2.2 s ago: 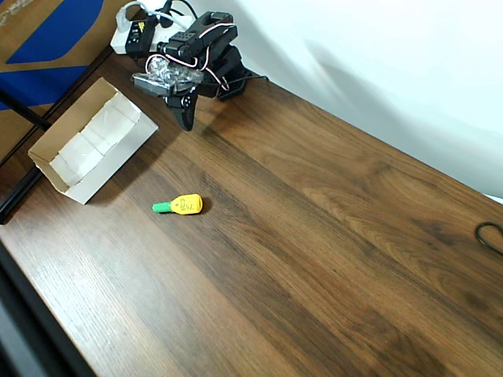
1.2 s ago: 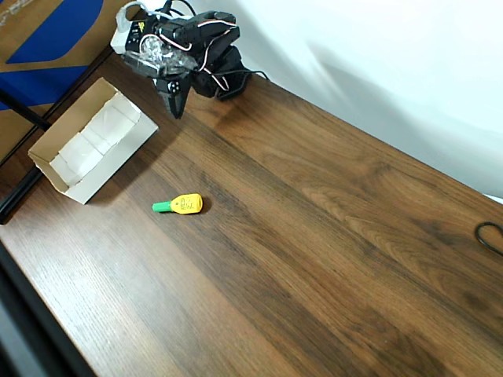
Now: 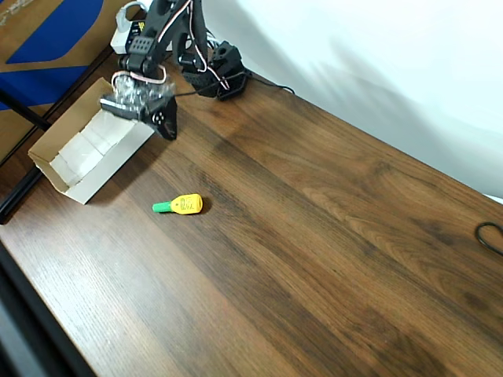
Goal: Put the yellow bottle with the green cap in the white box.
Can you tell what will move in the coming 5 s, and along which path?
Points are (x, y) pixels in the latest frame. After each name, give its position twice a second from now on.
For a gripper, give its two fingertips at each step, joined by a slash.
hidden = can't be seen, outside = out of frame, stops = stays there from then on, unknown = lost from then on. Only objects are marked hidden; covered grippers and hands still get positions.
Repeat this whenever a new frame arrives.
gripper: (139, 161)/(139, 161) (150, 184)/(155, 185) (153, 203)/(180, 206) (180, 213)/(208, 212) (163, 212)/(193, 214) (172, 219)/(206, 220) (174, 220)/(204, 221) (176, 218)/(202, 219) (156, 210)/(180, 213) (157, 206)/(178, 208) (164, 208)/(184, 209)

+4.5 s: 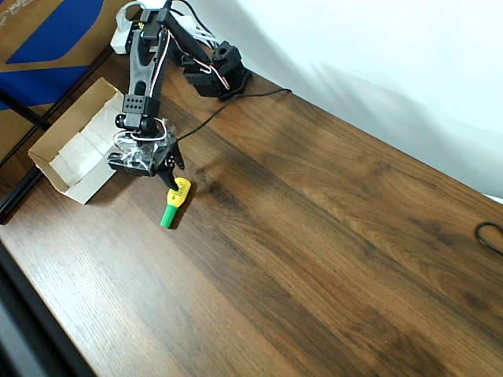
gripper: (157, 206)/(178, 208) (164, 208)/(184, 209) (158, 206)/(178, 208) (144, 201)/(162, 205) (139, 202)/(157, 206) (132, 200)/(149, 205) (130, 197)/(153, 203) (135, 199)/(158, 206) (129, 197)/(151, 206) (138, 207)/(163, 214) (139, 210)/(164, 217)

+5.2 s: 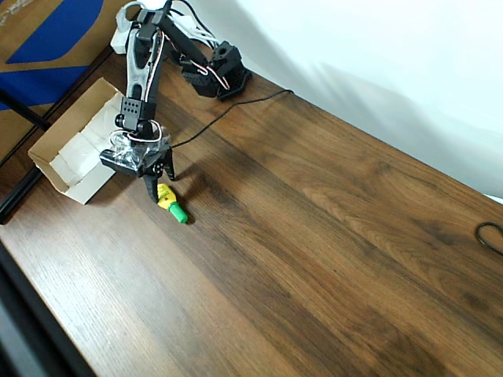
gripper: (139, 210)/(163, 217) (138, 209)/(151, 213) (134, 208)/(149, 212) (137, 203)/(139, 204) (139, 200)/(139, 200) (139, 200)/(140, 200) (146, 204)/(146, 204) (120, 197)/(120, 197) (124, 208)/(124, 208) (129, 217)/(129, 217) (136, 220)/(136, 220)

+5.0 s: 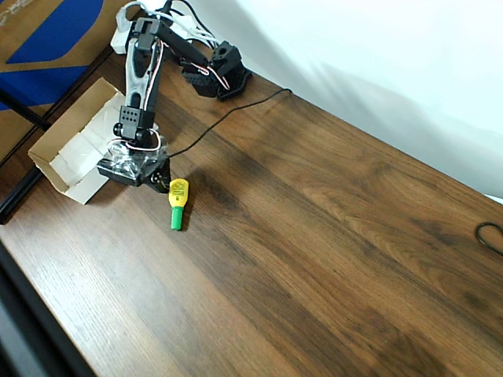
yellow bottle with green cap: (178, 202) (184, 202) (184, 203) (184, 203) (185, 208) stops
gripper: (136, 220)/(136, 220) (158, 221)/(158, 221) (163, 221)/(163, 221) (163, 223)/(163, 223) (175, 228)/(175, 228) (179, 228)/(179, 228) (171, 228)/(171, 228) (162, 226)/(162, 226) (153, 211)/(157, 211) (148, 215)/(178, 218) (164, 224)/(192, 225)

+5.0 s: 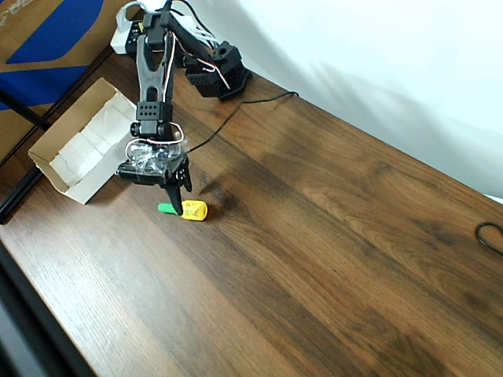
yellow bottle with green cap: (185, 210) (185, 209) (186, 205) (186, 193) (155, 173) (120, 150) (102, 135) (100, 140) (98, 151) stops
gripper: (164, 224)/(192, 225) (166, 226)/(194, 227) (169, 227)/(190, 227) (169, 226)/(177, 226) (129, 204)/(136, 206) (70, 165)/(74, 169) (51, 139)/(53, 144) (55, 131)/(59, 141) (68, 135)/(68, 135) (140, 139)/(140, 139) (150, 140)/(150, 140)

